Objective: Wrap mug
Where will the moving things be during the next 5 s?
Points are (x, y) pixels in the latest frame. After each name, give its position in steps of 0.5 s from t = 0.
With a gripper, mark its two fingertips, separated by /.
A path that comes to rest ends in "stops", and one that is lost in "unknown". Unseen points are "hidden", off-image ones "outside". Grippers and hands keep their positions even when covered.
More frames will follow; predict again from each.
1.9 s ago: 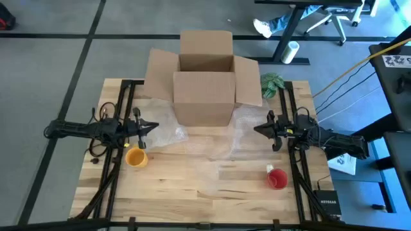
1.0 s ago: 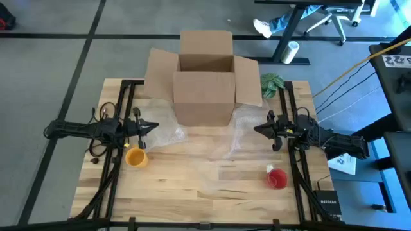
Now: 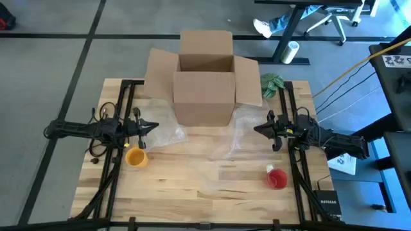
left gripper: (159, 124)/(159, 124) (159, 124)/(159, 124) (159, 124)/(159, 124) (159, 124)/(159, 124) (162, 127)/(162, 126) (172, 135)/(172, 134) (193, 155)/(194, 151) (198, 163)/(202, 152) (197, 164)/(200, 155) (193, 163)/(194, 161) (188, 160)/(189, 158)

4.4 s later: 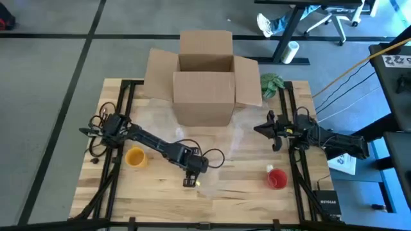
clear bubble wrap sheet: (233, 153) (228, 155) (223, 156) (218, 158) (211, 159) (206, 160) stops
left gripper: (195, 164)/(195, 162) (189, 160)/(190, 158) (184, 157)/(184, 155) (178, 157)/(179, 155) (170, 158)/(171, 156) (163, 159)/(165, 152) (163, 163)/(167, 149) stops
right gripper: (254, 128)/(254, 130) (252, 129)/(252, 130) (250, 130)/(250, 131) (249, 135)/(249, 136) (254, 147)/(254, 149) (263, 156)/(264, 160) (271, 161)/(274, 168) (272, 167)/(278, 176) (271, 168)/(277, 177) (270, 170)/(275, 177) (270, 172)/(273, 176)

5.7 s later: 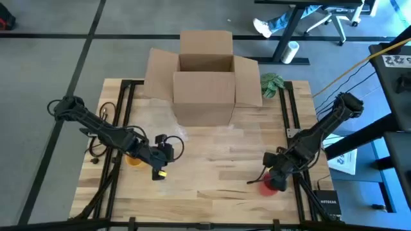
red mug: (268, 184) (263, 183) (240, 170) (215, 160) (211, 157) stops
left gripper: (164, 164)/(168, 151) (164, 164)/(168, 151) (164, 164)/(168, 151) (164, 162)/(167, 151) (161, 156)/(161, 153) (161, 155)/(161, 153) (166, 156)/(166, 154) (171, 157)/(171, 155) (176, 154)/(176, 152) (180, 151)/(180, 149) (184, 150)/(184, 149)
right gripper: (268, 174)/(270, 177) (264, 173)/(266, 176) (241, 161)/(242, 164) (213, 152)/(214, 155) (210, 150)/(211, 153) (209, 150)/(210, 153) (211, 146)/(212, 153) (213, 142)/(215, 153) (237, 149)/(238, 159) (261, 155)/(262, 165) (265, 153)/(266, 164)

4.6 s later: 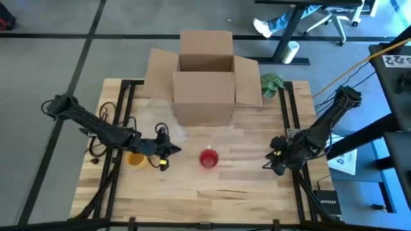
clear bubble wrap sheet: (205, 159) (205, 159) (205, 159) (205, 159) (205, 159) (203, 158) (201, 157) (199, 156) stops
left gripper: (181, 150)/(181, 149) (185, 150)/(185, 149) (186, 151)/(186, 150) (186, 151)/(186, 150) (186, 150)/(186, 148) (186, 150)/(186, 149) (185, 151)/(185, 149) (183, 152)/(183, 151) (180, 155)/(180, 153) (178, 157)/(178, 156) (177, 161)/(176, 159)
right gripper: (266, 156)/(266, 166) (265, 152)/(265, 163) (264, 152)/(265, 164) (261, 157)/(262, 168) (247, 155)/(246, 169) (228, 153)/(227, 163) (210, 152)/(210, 157) (203, 152)/(204, 155) (204, 153)/(205, 156) (206, 154)/(206, 157) (202, 156)/(203, 159)

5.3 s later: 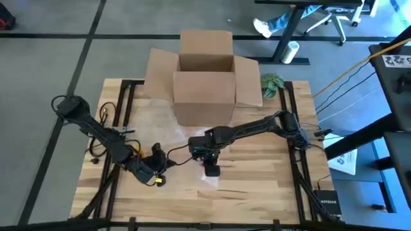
clear bubble wrap sheet: (195, 158) (196, 158) (202, 160) (205, 162) (205, 162) (205, 162) (208, 162) (208, 161) (202, 161) (198, 160) (197, 160)
left gripper: (177, 164)/(176, 162) (179, 167)/(182, 146) (187, 158)/(184, 142) (195, 156)/(194, 144) (194, 156)/(194, 154) (194, 156)/(194, 154) (195, 154)/(195, 152) (191, 170)/(191, 168) (189, 175)/(189, 173) (193, 175)/(193, 173) (192, 168)/(191, 164)
right gripper: (198, 157)/(199, 160) (197, 157)/(198, 160) (198, 158)/(199, 161) (200, 158)/(200, 161) (202, 150)/(203, 163) (197, 148)/(199, 162) (201, 151)/(204, 164) (203, 157)/(204, 161) (195, 155)/(196, 159) stops

